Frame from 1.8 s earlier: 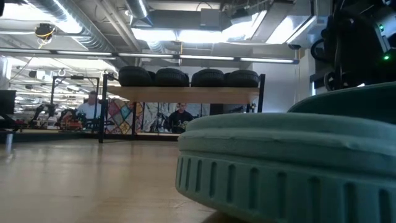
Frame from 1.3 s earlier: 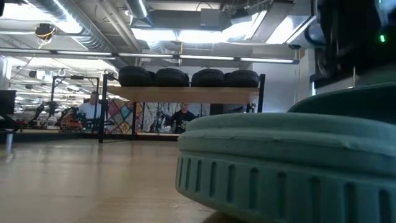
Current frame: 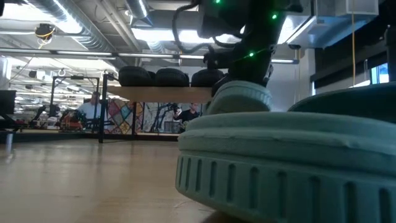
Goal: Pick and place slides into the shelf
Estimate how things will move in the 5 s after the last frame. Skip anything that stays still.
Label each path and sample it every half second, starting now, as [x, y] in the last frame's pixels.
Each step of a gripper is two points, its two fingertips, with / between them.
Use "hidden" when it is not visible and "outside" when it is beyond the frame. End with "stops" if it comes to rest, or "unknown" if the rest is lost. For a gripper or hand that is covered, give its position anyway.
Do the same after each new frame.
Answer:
robot's right gripper: [237, 116]/[237, 115] [232, 118]/[234, 116] [229, 121]/[236, 116] [227, 125]/[240, 115] [215, 106]/[230, 98] [194, 67]/[210, 69] [200, 68]/[208, 72] [194, 47]/[203, 67] [194, 90]/[199, 104] [212, 135]/[214, 133] [211, 136]/[214, 134]

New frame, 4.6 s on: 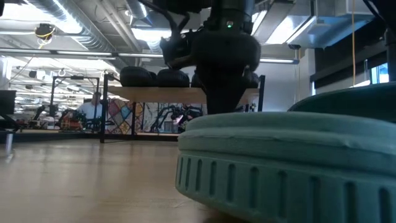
robot's right gripper: [211, 135]/[213, 133] [212, 137]/[215, 133] [228, 160]/[232, 151] [225, 160]/[229, 151] [223, 155]/[227, 146] [221, 152]/[226, 144] [213, 125]/[220, 121] [230, 35]/[244, 58] outside/[323, 25] outside/[345, 16] [311, 5]/[313, 30]

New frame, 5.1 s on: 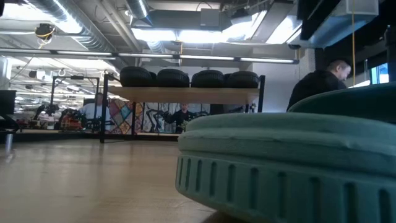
green slide sandal: [300, 159] [300, 159] [300, 159] [300, 159] [298, 167] [299, 159] [298, 164] [297, 170] [271, 130] [225, 43] [205, 10]
robot's right gripper: [301, 14]/[304, 35] [306, 28]/[308, 66] [368, 27]/[365, 88] [380, 65]/[378, 121] [368, 54]/[367, 117] [371, 62]/[369, 126] [369, 64]/[369, 122] [369, 82]/[369, 108] [364, 73]/[364, 74] outside outside

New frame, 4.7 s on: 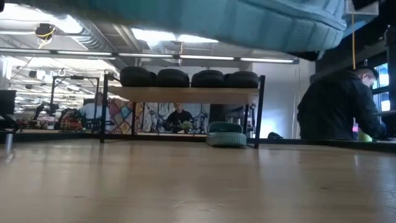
green slide sandal: [210, 12] [202, 9] [194, 7] [192, 9] [190, 11] [191, 9] [197, 5] [203, 4] [206, 5] [205, 6] [183, 28]
robot's right gripper: outside outside outside [222, 2]/[222, 3] [222, 2]/[222, 2] outside outside outside outside outside outside

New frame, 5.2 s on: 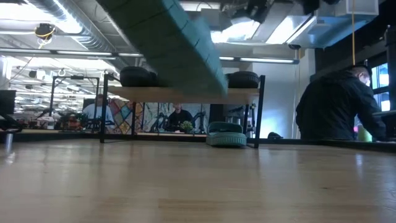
green slide sandal: [170, 42] [153, 63] [150, 104] [166, 121] [174, 124] [182, 127] [186, 129] [186, 132] stops
robot's left gripper: outside [134, 28]/[131, 32] [137, 79]/[135, 83] [159, 108]/[158, 113] [179, 112]/[179, 116] [187, 120]/[188, 124] [188, 120]/[189, 125] [187, 122]/[189, 133] [185, 122]/[189, 133] [185, 124]/[189, 134] [189, 127]/[192, 136]

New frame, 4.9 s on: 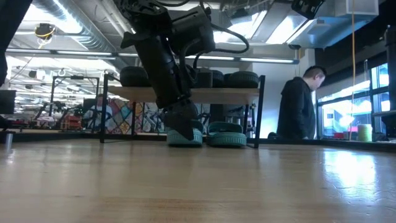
robot's left gripper: [188, 127]/[192, 137] [197, 91]/[196, 86] [184, 117]/[182, 112] [183, 123]/[185, 124] [184, 130]/[184, 130] [182, 133]/[184, 136] [183, 133]/[186, 135] [193, 23]/[191, 5] outside [111, 7]/outside [101, 23]/[86, 1]

